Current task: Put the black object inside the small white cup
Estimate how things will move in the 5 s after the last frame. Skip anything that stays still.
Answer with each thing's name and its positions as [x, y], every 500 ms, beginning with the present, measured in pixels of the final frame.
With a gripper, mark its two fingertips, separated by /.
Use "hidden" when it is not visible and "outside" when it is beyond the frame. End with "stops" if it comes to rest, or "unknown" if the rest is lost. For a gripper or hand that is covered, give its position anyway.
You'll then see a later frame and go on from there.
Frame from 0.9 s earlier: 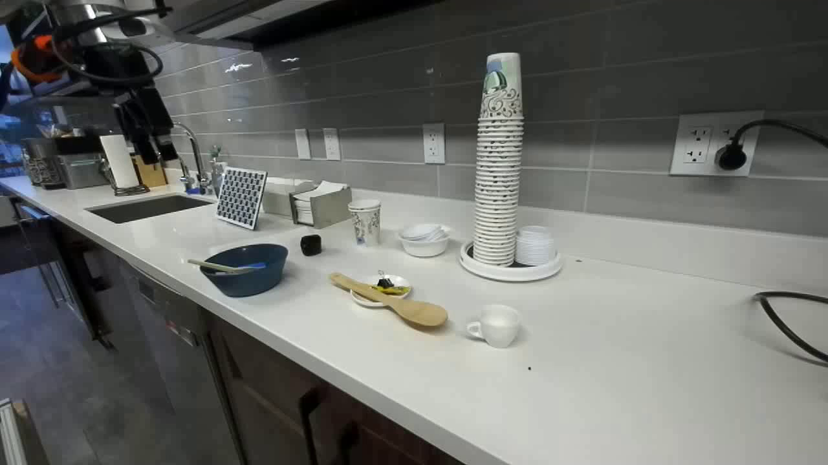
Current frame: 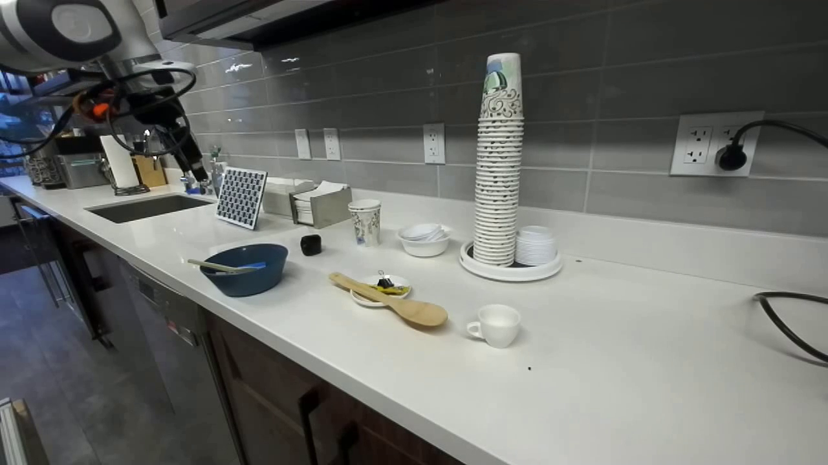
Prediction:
black rolled object: [310, 244] [310, 244] [310, 244] [310, 244] [310, 244] [310, 244] [312, 244] [315, 235] [326, 213] [360, 225] [395, 237]
gripper: [203, 179]/[190, 171] [230, 214]/[217, 211] [240, 223]/[228, 220] [276, 230]/[261, 222] [294, 235]/[279, 228] [307, 247]/[295, 241] [317, 244]/[310, 240] [317, 236]/[314, 234] [326, 207]/[325, 207] [319, 201]/[318, 200] [374, 227]/[373, 225]

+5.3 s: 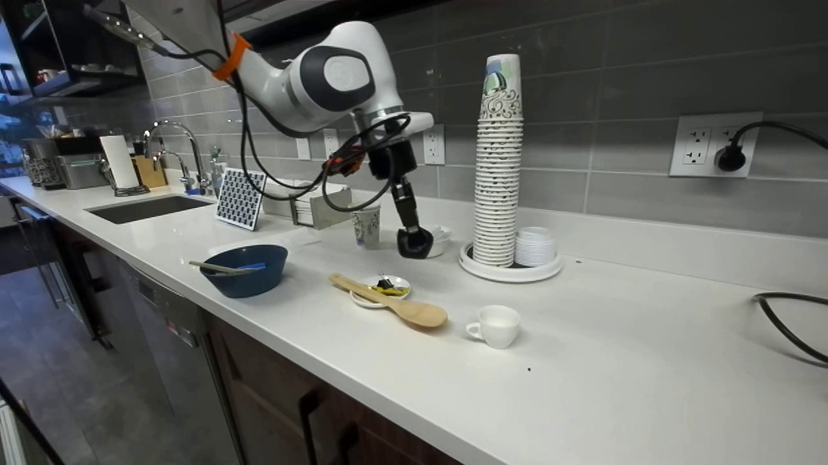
black rolled object: [414, 243] [460, 242] [467, 248] [489, 276] [505, 278] [513, 280] [519, 282] [520, 281] [513, 278] [506, 286] [499, 307]
gripper: [418, 243]/[417, 240] [463, 241]/[464, 238] [473, 249]/[474, 246] [493, 277]/[493, 275] [509, 279]/[508, 277] [528, 282]/[527, 281] [534, 283]/[532, 283] [524, 279]/[522, 280] [518, 274]/[516, 276] [515, 273]/[512, 275] [516, 264]/[509, 272]

